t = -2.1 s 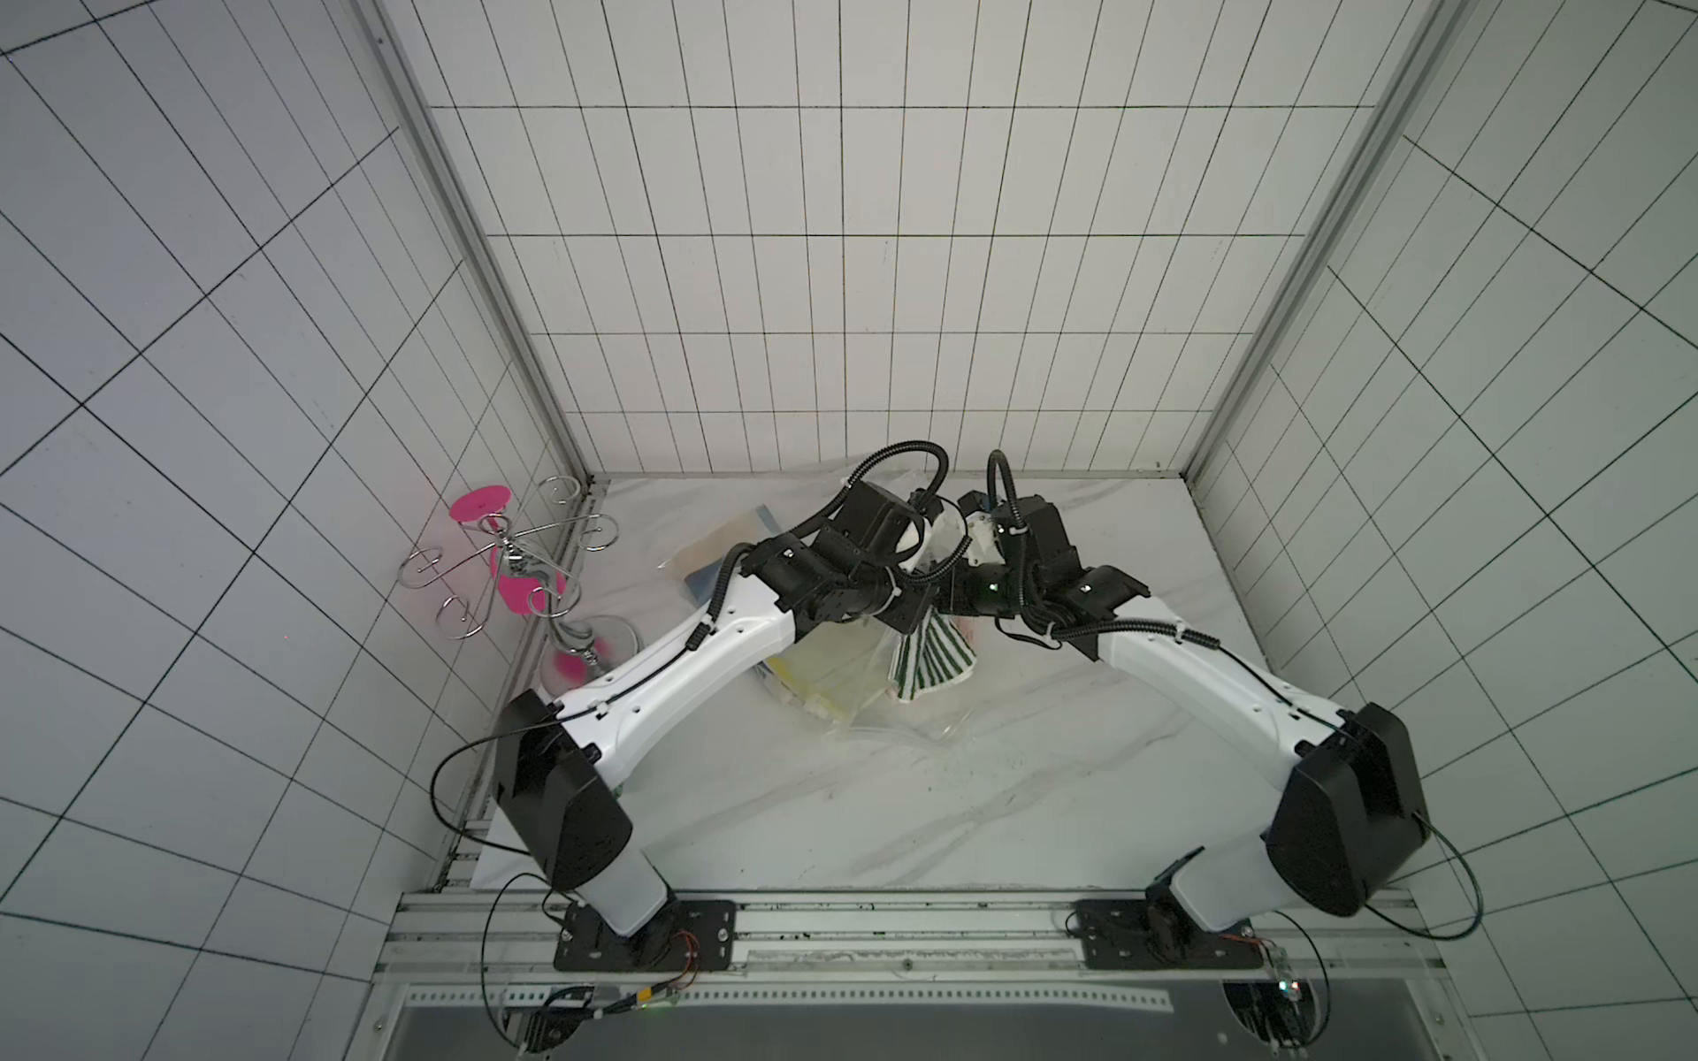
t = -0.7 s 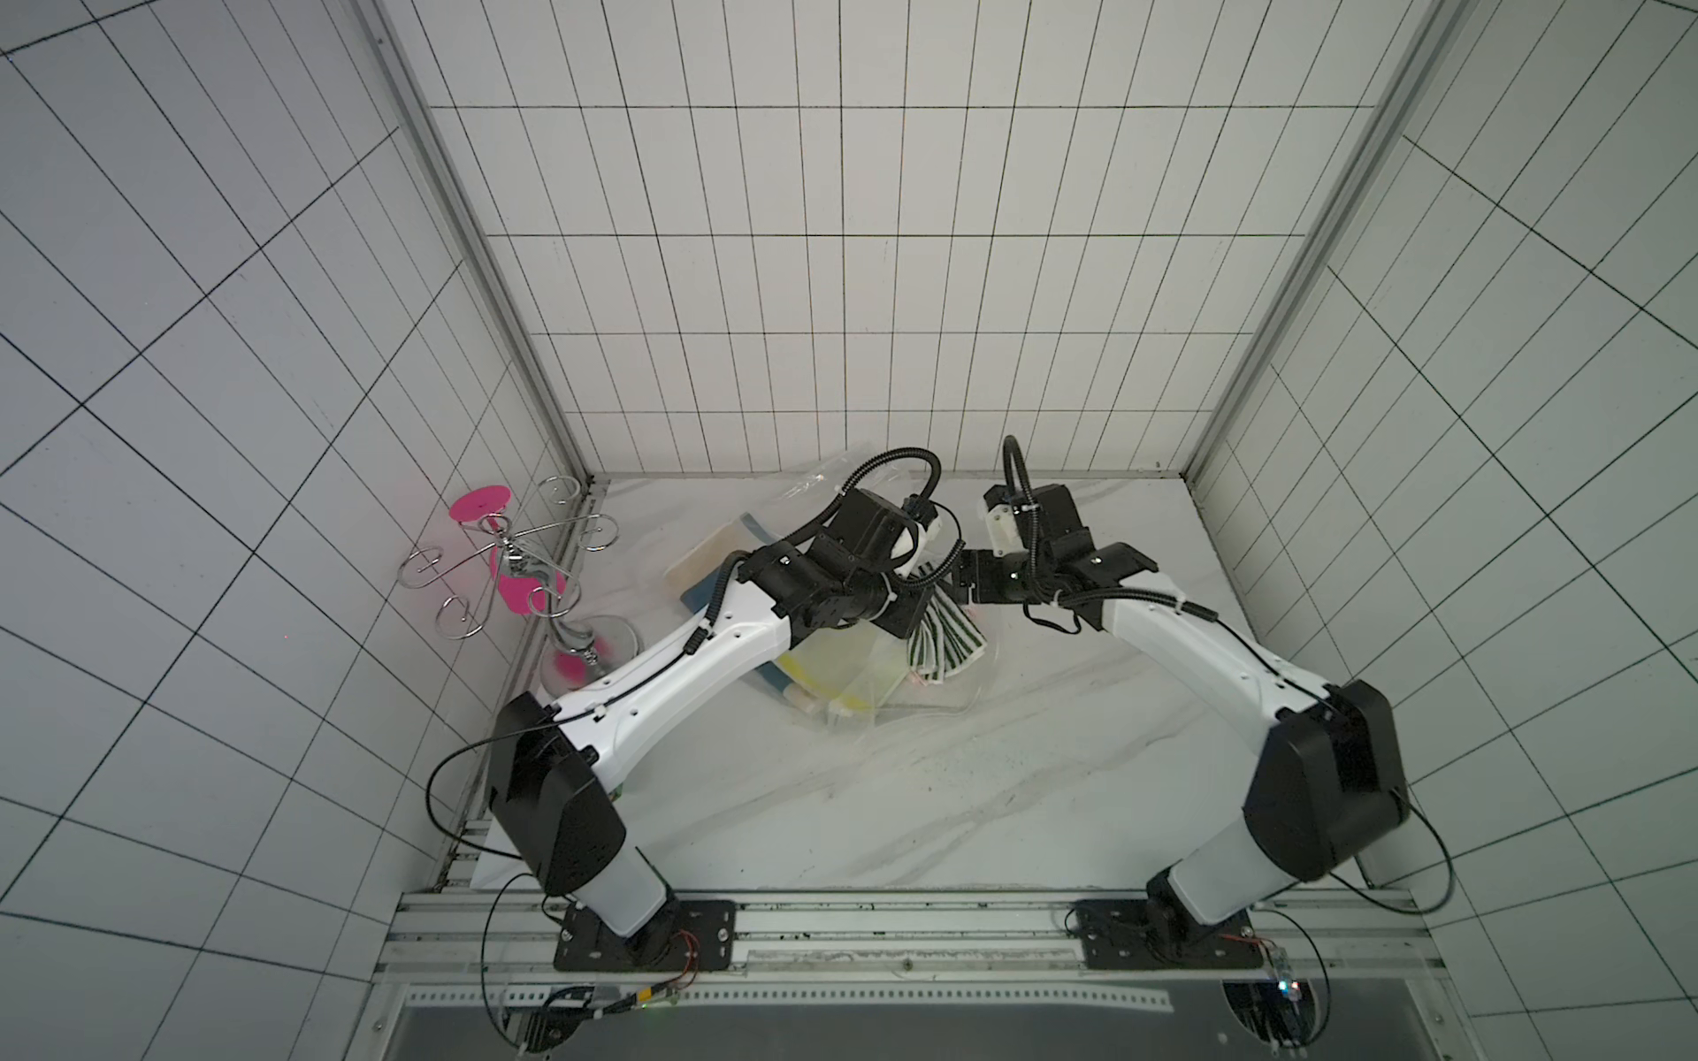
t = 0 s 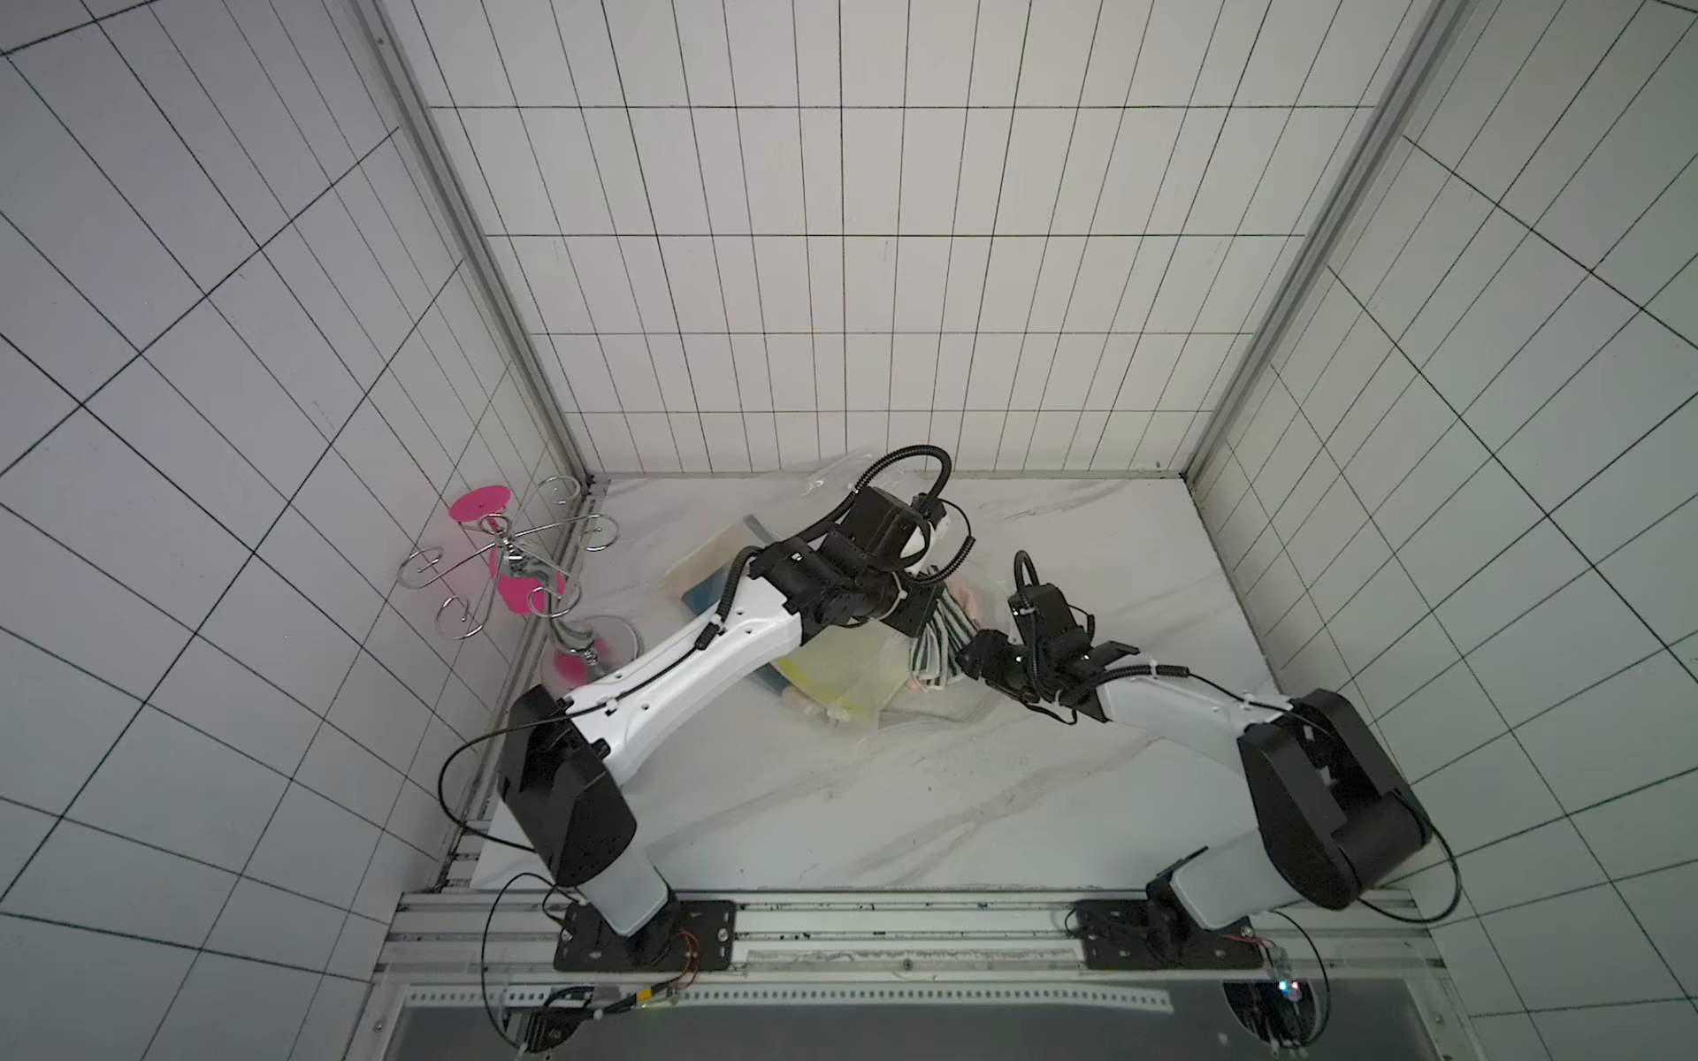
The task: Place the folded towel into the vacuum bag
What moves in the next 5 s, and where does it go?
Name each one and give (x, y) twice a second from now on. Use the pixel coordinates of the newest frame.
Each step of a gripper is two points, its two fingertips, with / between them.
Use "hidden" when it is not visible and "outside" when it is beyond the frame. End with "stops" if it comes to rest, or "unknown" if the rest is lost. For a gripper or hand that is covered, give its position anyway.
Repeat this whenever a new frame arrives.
green and white striped towel: (931, 623) (918, 605) (929, 607) (942, 630) (942, 632) (937, 626) (931, 621) (929, 607) (928, 604) (926, 598) (926, 589)
robot's left gripper: (933, 601)/(933, 601) (935, 606)/(936, 606) (936, 610)/(936, 610) (948, 605)/(949, 605) (959, 617)/(960, 617) (948, 610)/(949, 610) (964, 662)/(964, 662) (952, 639)/(952, 640) (931, 622)/(948, 628) (882, 643)/(911, 652) (858, 626)/(888, 633)
robot's right gripper: (958, 657)/(986, 672) (940, 579)/(942, 580) (967, 608)/(994, 620) (970, 635)/(971, 636) (919, 604)/(920, 604) (895, 617)/(896, 617) (900, 626)/(915, 636) (897, 587)/(915, 598) (921, 603)/(942, 616) (907, 697)/(934, 716) (893, 691)/(900, 700)

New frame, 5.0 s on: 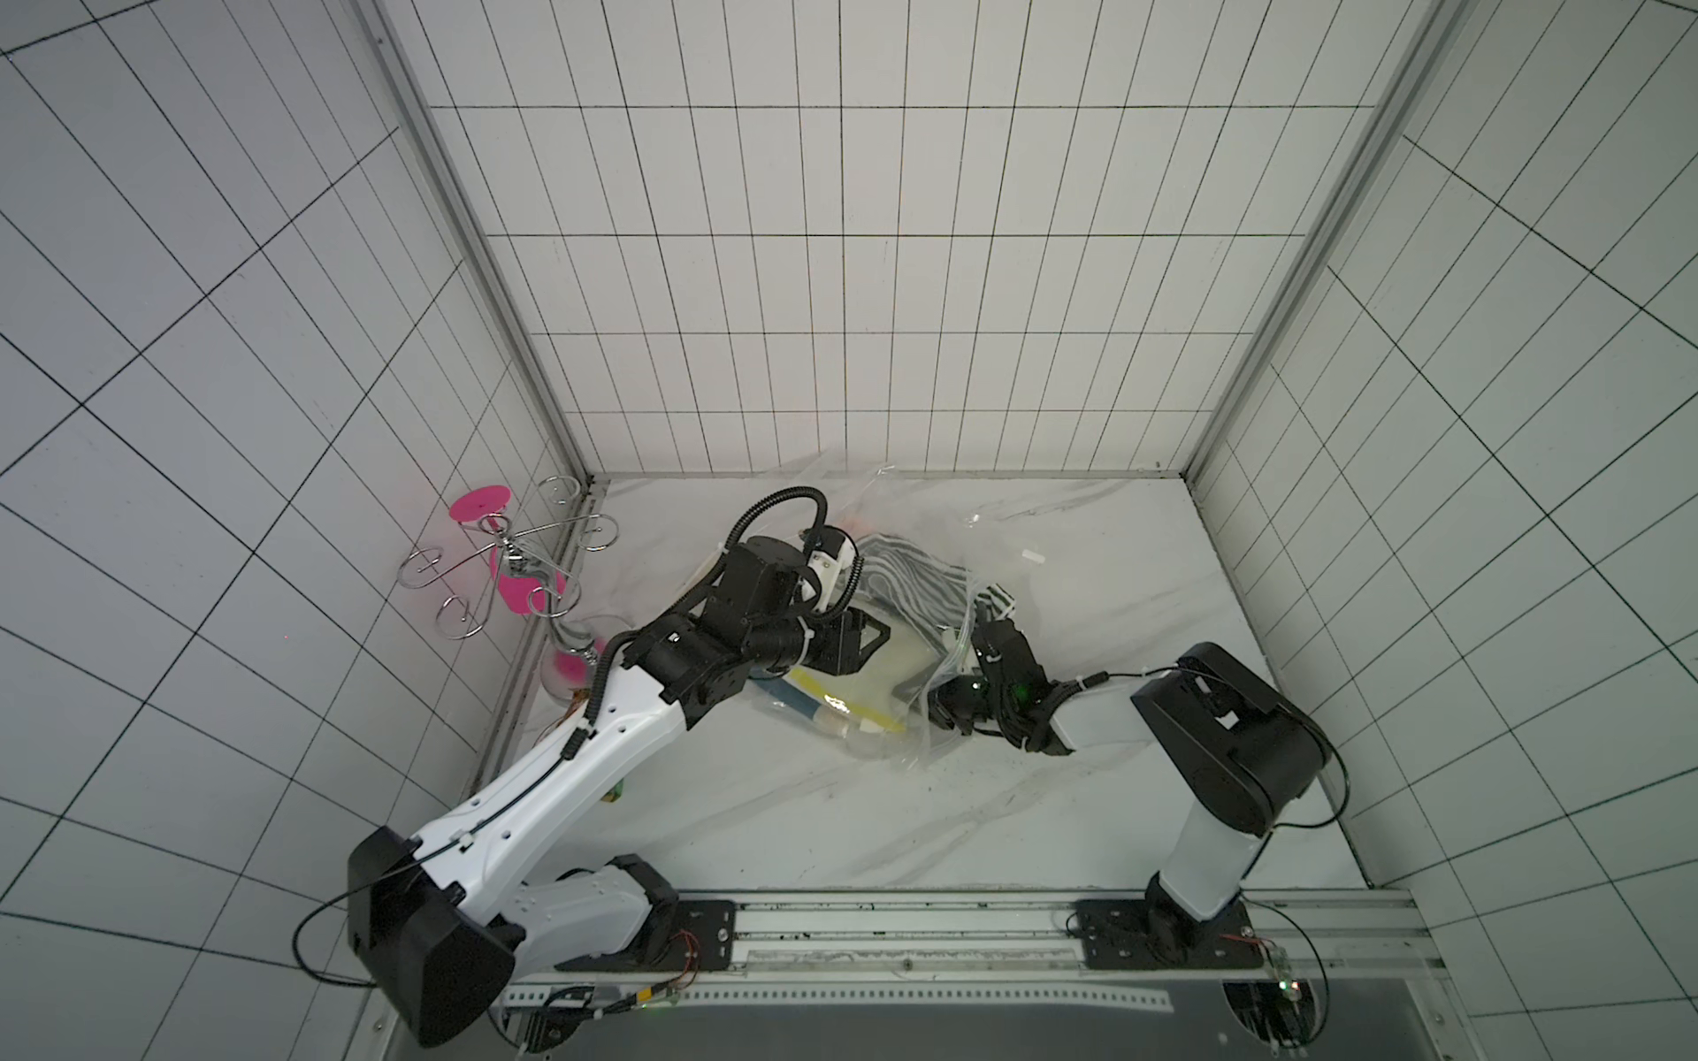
clear plastic vacuum bag: (849, 610) (836, 607) (841, 618) (822, 614) (821, 609) (831, 614) (837, 613) (843, 611) (840, 606) (827, 589) (825, 545)
green and white striped towel: (926, 589) (905, 602) (910, 610) (901, 616) (900, 623) (922, 637) (928, 646) (935, 654) (934, 642) (920, 601) (894, 538)
pale yellow folded towel: (846, 660) (823, 650) (817, 679) (811, 672) (812, 662) (838, 665) (846, 666) (853, 668) (854, 662) (852, 640) (850, 594)
blue and beige folded towel: (748, 618) (735, 615) (730, 621) (722, 610) (727, 607) (740, 614) (743, 615) (745, 618) (746, 616) (739, 609) (735, 586)
robot's left gripper: (858, 626)/(888, 633) (846, 617)/(876, 624) (845, 611)/(878, 618) (878, 657)/(927, 683) (861, 676)/(900, 700) (878, 610)/(879, 611) (894, 641)/(894, 641) (899, 654)/(899, 654) stops
robot's right gripper: (893, 691)/(900, 700) (835, 650)/(836, 651) (850, 742)/(868, 757) (909, 672)/(916, 676) (901, 641)/(906, 646) (900, 643)/(905, 644) (884, 585)/(884, 585) (899, 624)/(906, 628) (881, 573)/(896, 583) (875, 550)/(889, 567) (866, 502)/(867, 504)

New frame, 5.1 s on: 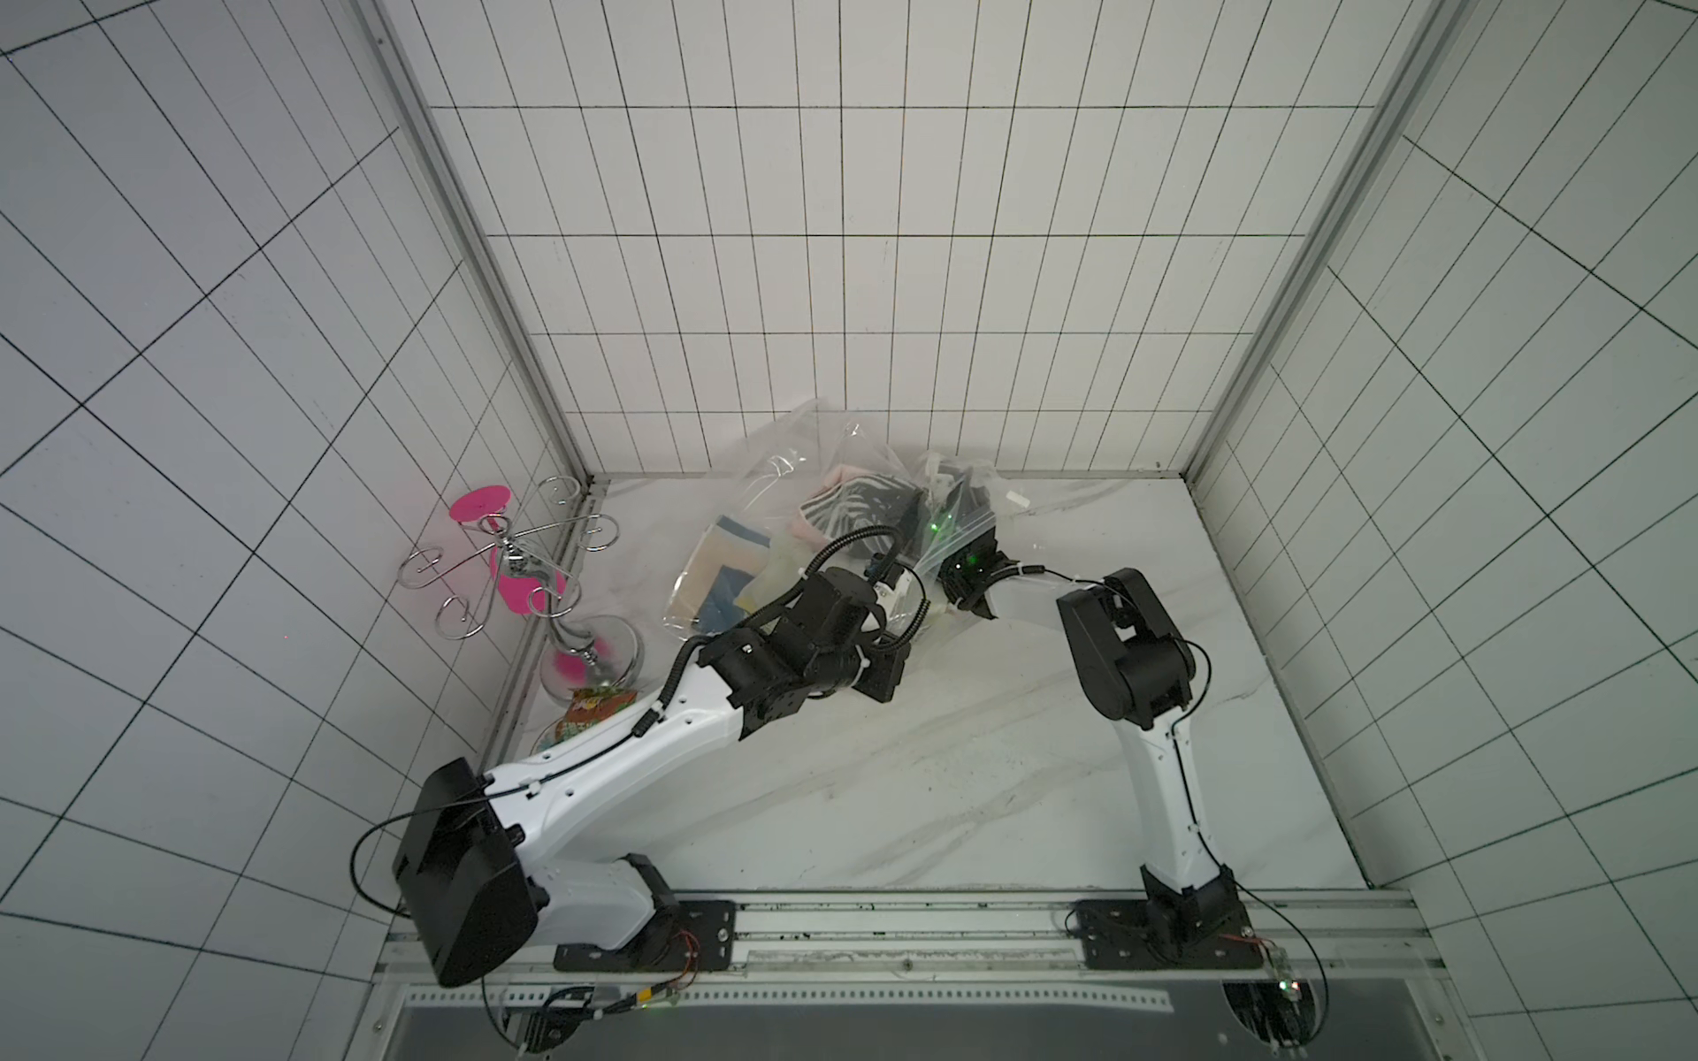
clear plastic vacuum bag: (825, 536) (833, 552) (892, 598) (921, 618) (943, 625) (943, 625) (950, 632) (955, 642) stops
green and white striped towel: (889, 525) (913, 560) (975, 636) (994, 650) (1004, 672) (1011, 670) (1021, 671) stops
pale yellow folded towel: (849, 584) (868, 602) (895, 655) (903, 669) (915, 679) stops
blue and beige folded towel: (735, 581) (751, 581) (796, 579) (815, 585) (838, 590) stops
robot's left gripper: (907, 653)/(907, 654) (908, 660)/(908, 660) (908, 658)/(908, 659) (922, 650)/(922, 650) (934, 639)/(934, 639) (949, 615)/(949, 616) (974, 659)/(974, 659) (975, 673)/(976, 673) (959, 665)/(973, 674) (918, 661)/(943, 676) (920, 697)/(941, 702)
robot's right gripper: (870, 488)/(871, 490) (882, 525)/(896, 551) (911, 629)/(927, 657) (924, 594)/(941, 622) (908, 647)/(933, 672) (917, 660)/(956, 668) (1018, 663)/(1020, 664) (1053, 663)/(1066, 668) (1033, 729)/(1060, 740) (1108, 694)/(1144, 712) (1039, 616)/(1071, 634)

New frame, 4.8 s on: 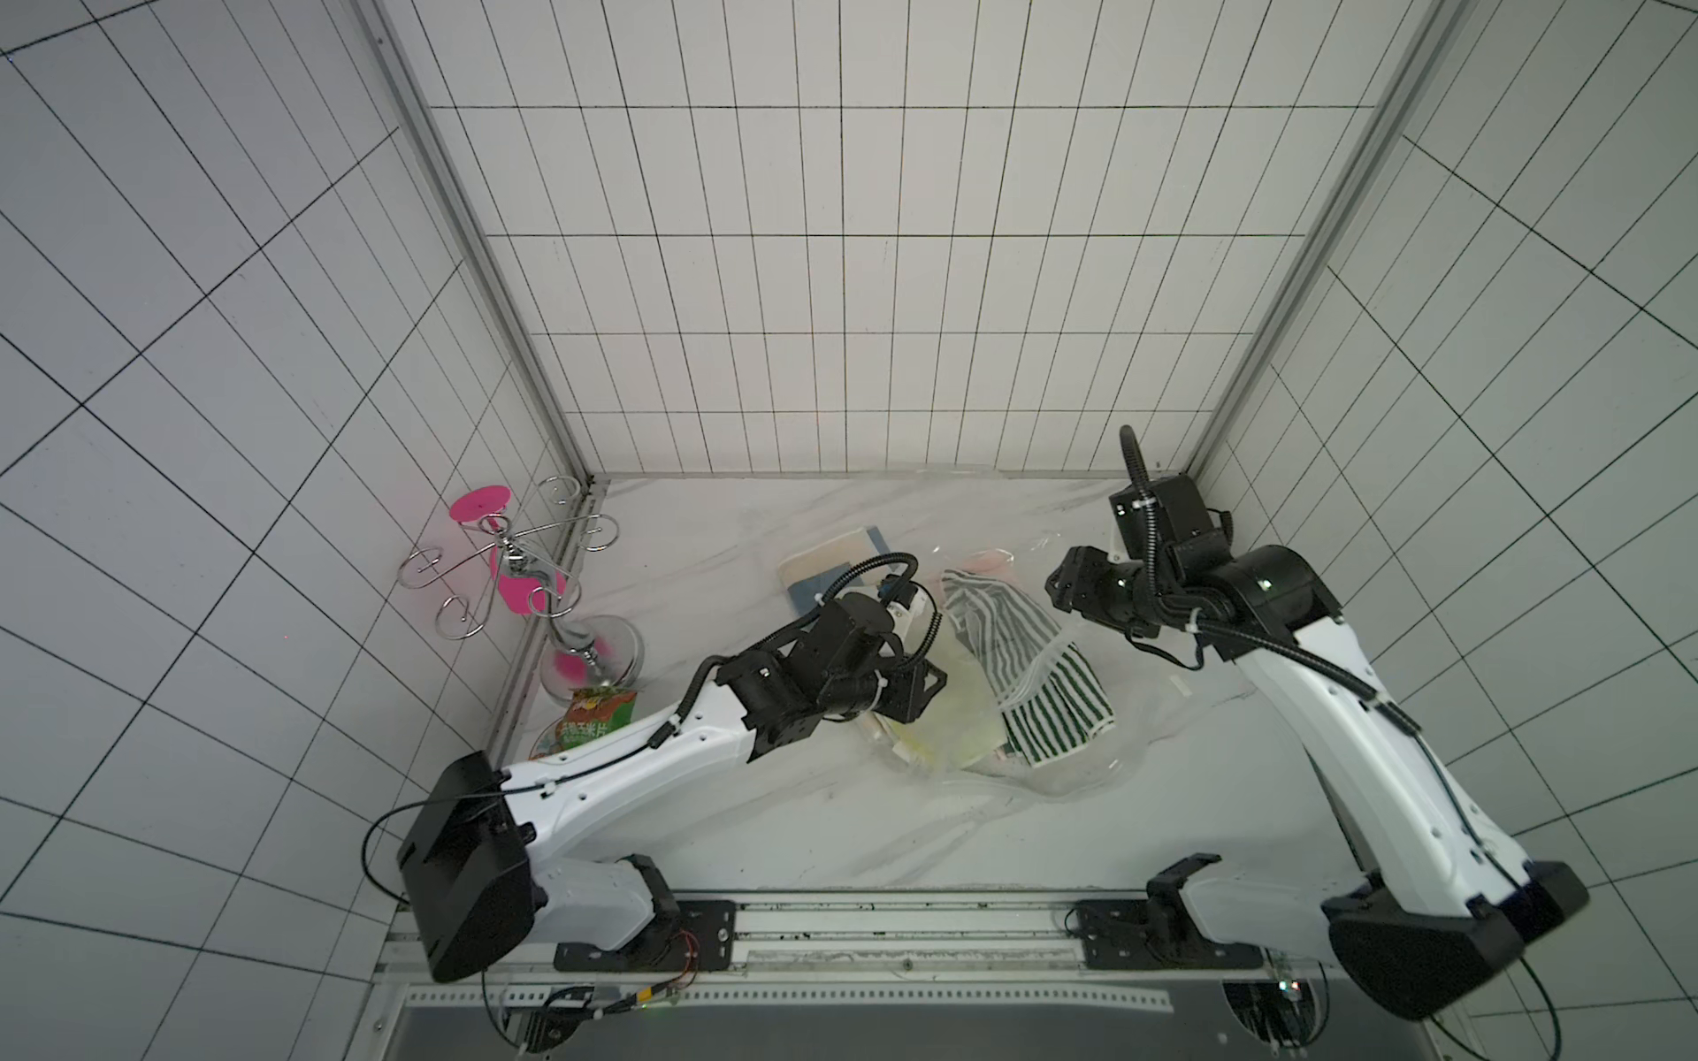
clear plastic vacuum bag: (963, 645) (960, 650) (958, 650) (959, 650) (935, 648) stops
green and white striped towel: (1029, 668) (1024, 666) (1019, 666) (1016, 666) (982, 667) (960, 673) (960, 672) (981, 648) (968, 660) stops
pale yellow folded towel: (931, 679) (915, 679) (908, 674) (905, 669) (875, 648) (848, 660) (852, 660) (879, 653) (860, 660) stops
blue and beige folded towel: (846, 594) (846, 592) (842, 592) (841, 590) (841, 577) (810, 586) (811, 586) (822, 576) (809, 581) stops
robot's left gripper: (923, 672)/(945, 680) (846, 746)/(866, 743) (834, 709)/(874, 693) (853, 753)/(886, 734) (811, 678)/(812, 677) (759, 673)/(776, 664) (884, 674)/(899, 672) (871, 705)/(888, 704) (898, 722)/(917, 724) (823, 825)/(846, 824) (798, 730)/(834, 717)
robot's right gripper: (1050, 585)/(1090, 600) (1073, 686)/(1098, 710) (1071, 642)/(1106, 667) (1056, 681)/(1089, 704) (1027, 707)/(1061, 730) (1054, 653)/(1094, 684) (966, 617)/(972, 618) (944, 620)/(968, 626) (951, 636)/(981, 644) (983, 699)/(1013, 713) (1001, 698)/(1032, 711)

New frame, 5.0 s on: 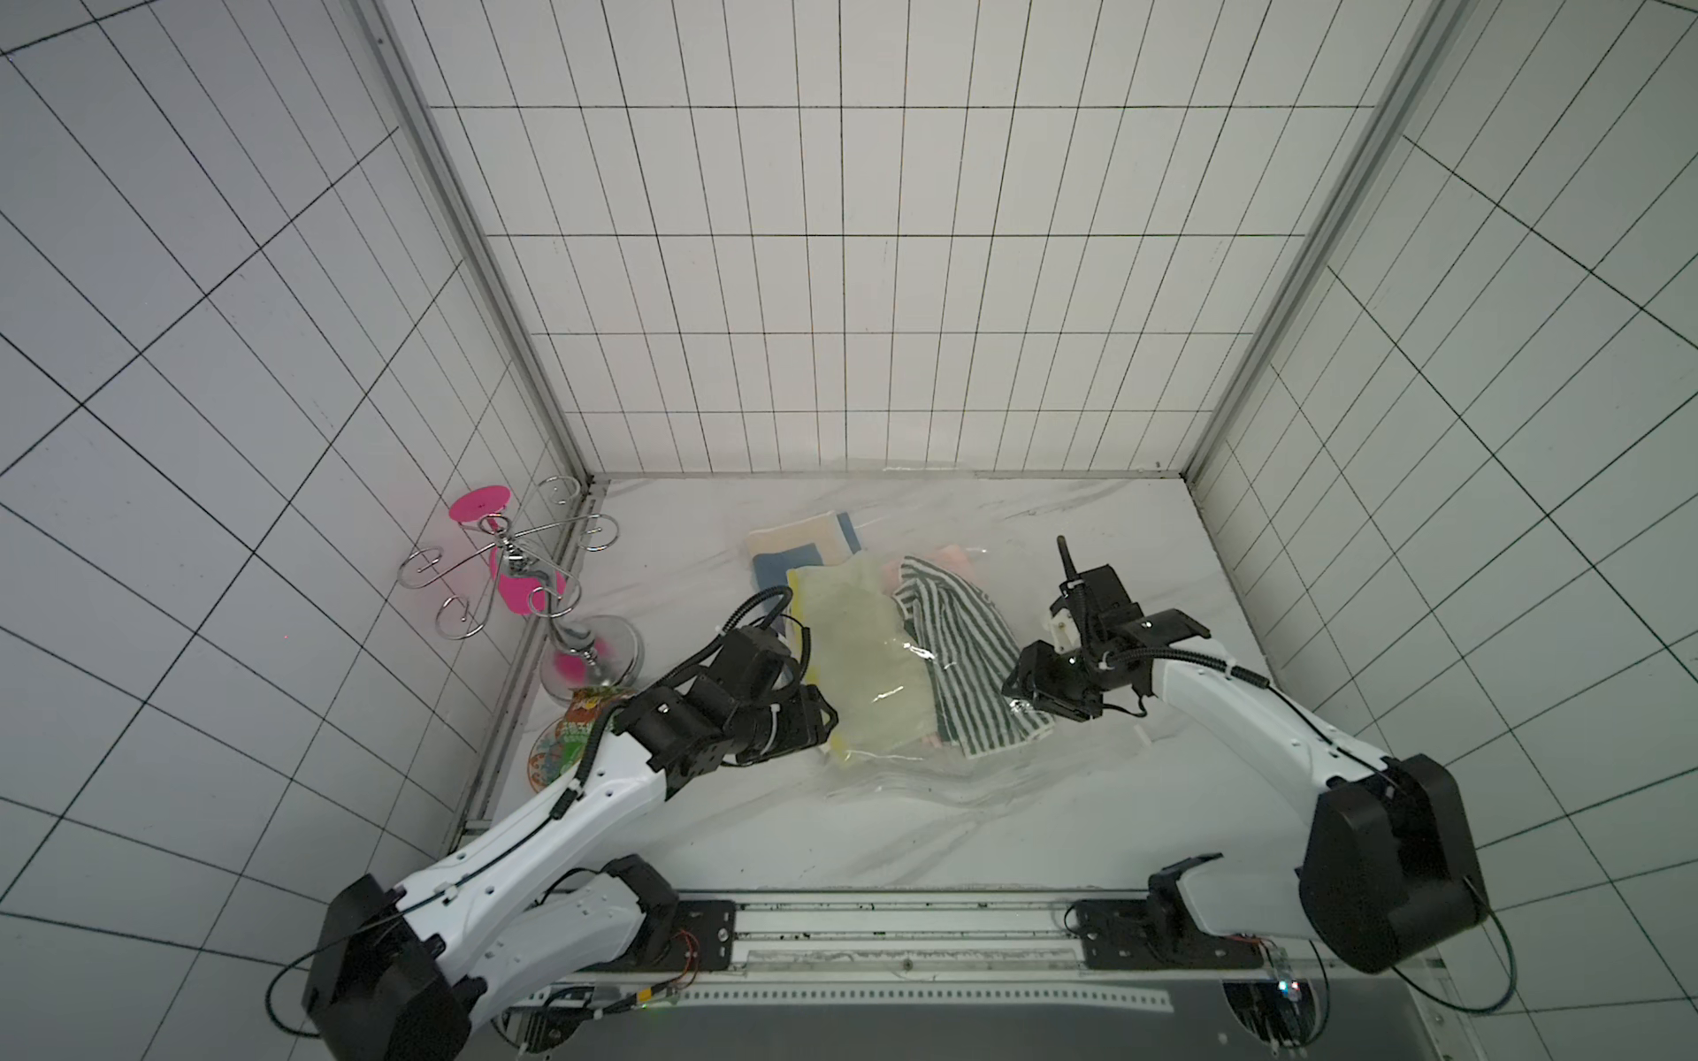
clear plastic vacuum bag: (929, 655) (929, 655) (929, 655) (929, 655) (925, 656) (904, 661) (884, 666) stops
green and white striped towel: (968, 658) (966, 658) (966, 658) (966, 658) (962, 659) (946, 668) (930, 676) (923, 679) (923, 679) (914, 668) (915, 666)
pale yellow folded towel: (862, 660) (860, 660) (860, 660) (860, 660) (856, 661) (836, 665) (817, 669) (809, 670) stops
robot's left gripper: (801, 731)/(837, 720) (797, 788)/(826, 772) (818, 798)/(838, 785) (819, 800)/(834, 789) (826, 765)/(833, 760) (809, 705)/(810, 705) (723, 657)/(741, 648) (828, 724)/(844, 719) (803, 709)/(819, 702) (783, 664)/(802, 657) (873, 661)/(900, 673)
robot's right gripper: (1003, 691)/(1033, 705) (991, 711)/(1021, 725) (987, 709)/(1017, 722) (984, 711)/(1013, 724) (983, 712)/(1012, 726) (926, 748)/(955, 760) (945, 703)/(980, 713) (1028, 677)/(1067, 693) (1048, 729)/(1099, 773) (1025, 728)/(1051, 764) (1034, 712)/(1075, 758)

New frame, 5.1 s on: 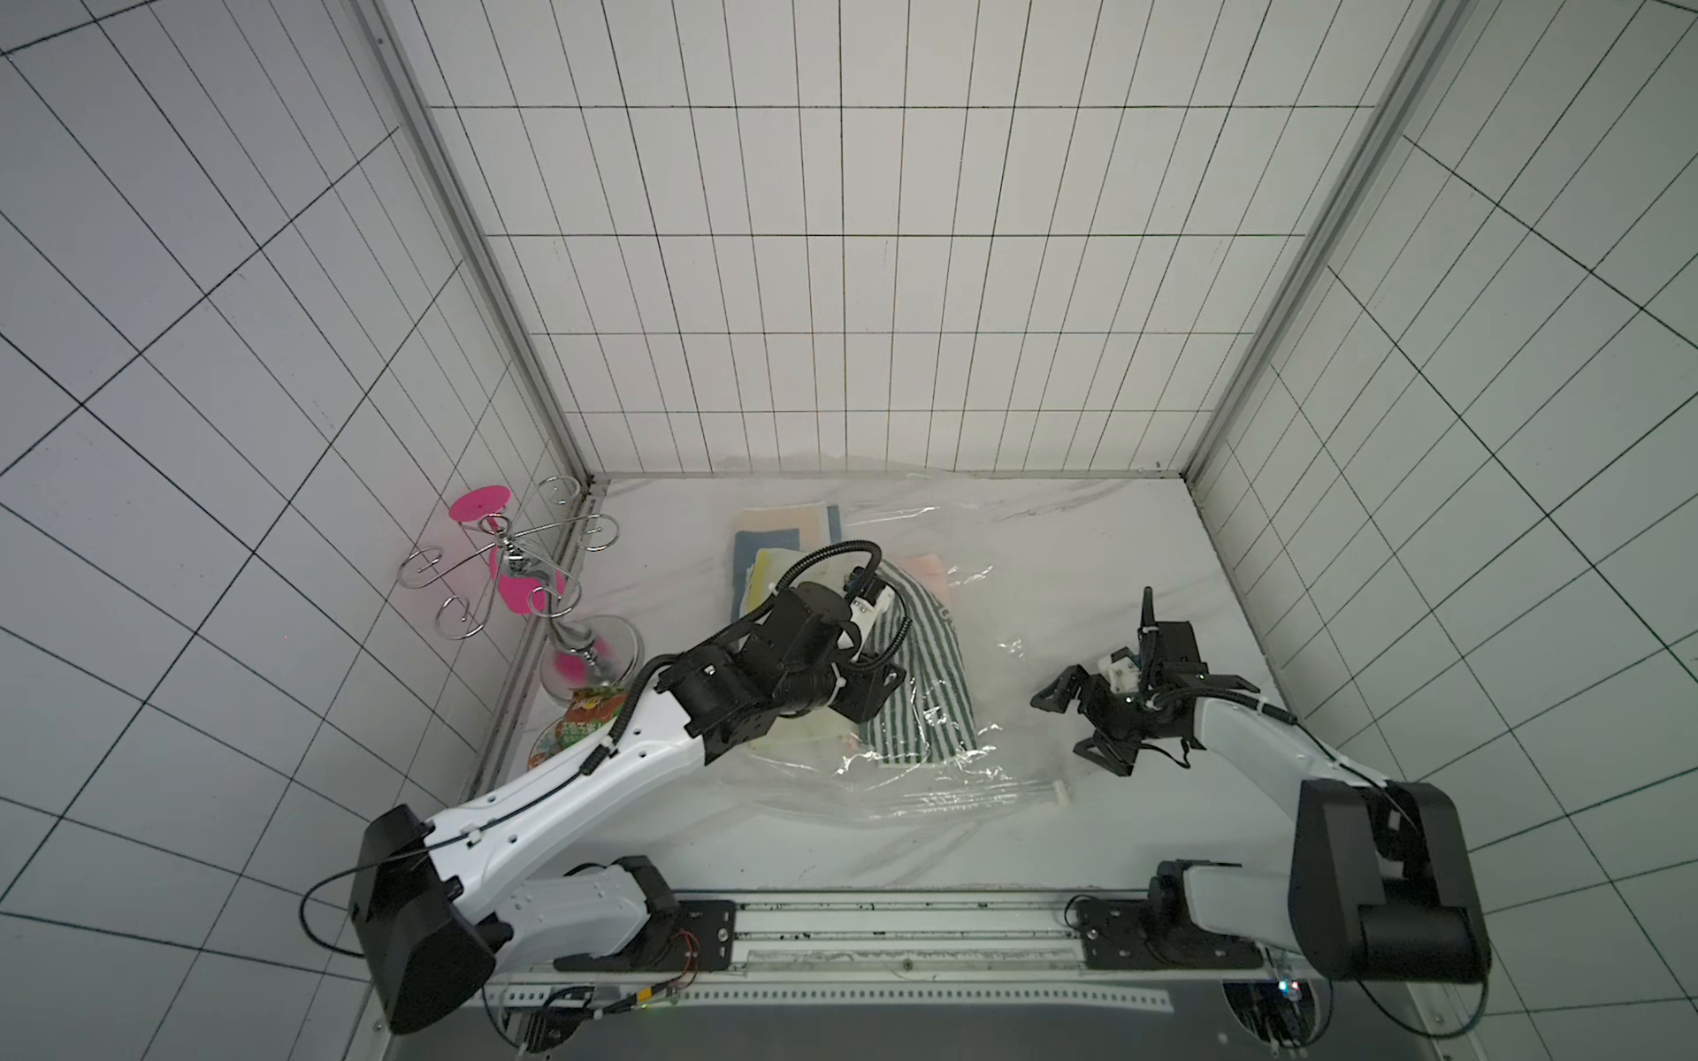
clear plastic vacuum bag: (881, 658) (881, 658) (890, 656) (897, 657) (893, 651) (883, 639) (850, 639) stops
green and white striped towel: (915, 666) (915, 666) (932, 671) (946, 677) (942, 669) (929, 653) (893, 644) stops
pale yellow folded towel: (804, 658) (804, 658) (823, 665) (837, 675) (838, 672) (833, 660) (802, 665) (793, 663) stops
robot's left gripper: (876, 662)/(903, 675) (879, 647)/(911, 670) (929, 724)/(956, 773) (987, 758)/(1026, 826) (1021, 764)/(1027, 772) (952, 648)/(953, 649) (915, 631)/(916, 632) (908, 640)/(908, 640) stops
robot's right gripper: (1034, 704)/(1076, 749) (1026, 717)/(1043, 741) (1037, 692)/(1037, 693) (1053, 680)/(1053, 681) (1046, 677)/(1046, 678) (1033, 600)/(1034, 628) (1028, 630)/(1052, 618) (990, 640)/(1005, 616) (976, 618)/(987, 592) (975, 606)/(983, 580) (976, 603)/(976, 602)

